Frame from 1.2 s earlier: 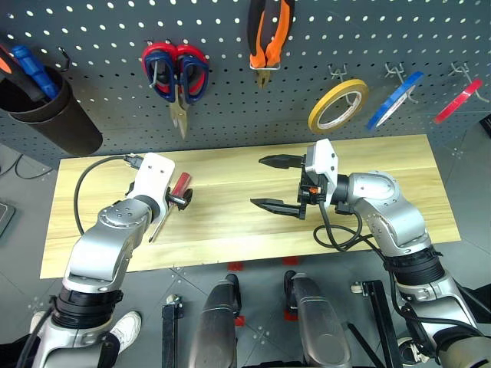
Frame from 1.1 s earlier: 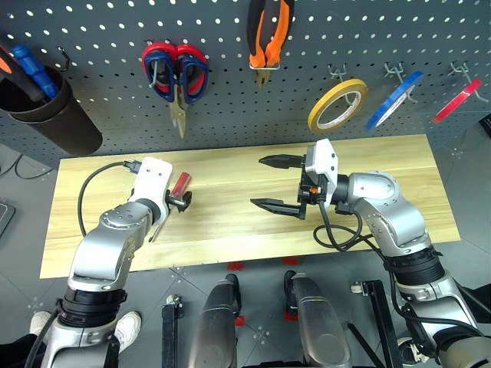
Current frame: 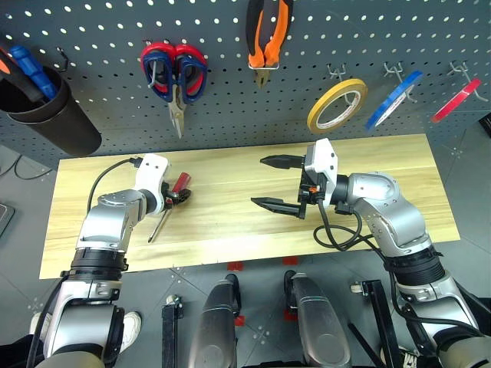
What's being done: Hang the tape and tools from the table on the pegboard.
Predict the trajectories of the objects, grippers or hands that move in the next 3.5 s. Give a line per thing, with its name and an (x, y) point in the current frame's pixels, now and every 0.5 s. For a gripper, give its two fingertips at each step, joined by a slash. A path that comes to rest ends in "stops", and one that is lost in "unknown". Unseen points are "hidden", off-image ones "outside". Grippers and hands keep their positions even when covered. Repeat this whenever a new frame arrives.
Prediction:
red-handled screwdriver: (172, 202) (172, 204) (176, 210) (159, 183) (108, 104) (68, 32) (94, 63) (104, 107)
left gripper: (163, 188)/(189, 192) (175, 189)/(186, 193) (178, 194)/(190, 197) (158, 167)/(172, 169) (101, 93)/(119, 93) (56, 26)/(77, 25) (81, 53)/(100, 52) (59, 69)/(101, 65)
right gripper: (259, 160)/(251, 199) (260, 160)/(251, 199) (260, 158)/(250, 197) (259, 144)/(245, 181) (256, 114)/(236, 150) (252, 89)/(226, 123) (260, 96)/(232, 127) (262, 97)/(234, 128)

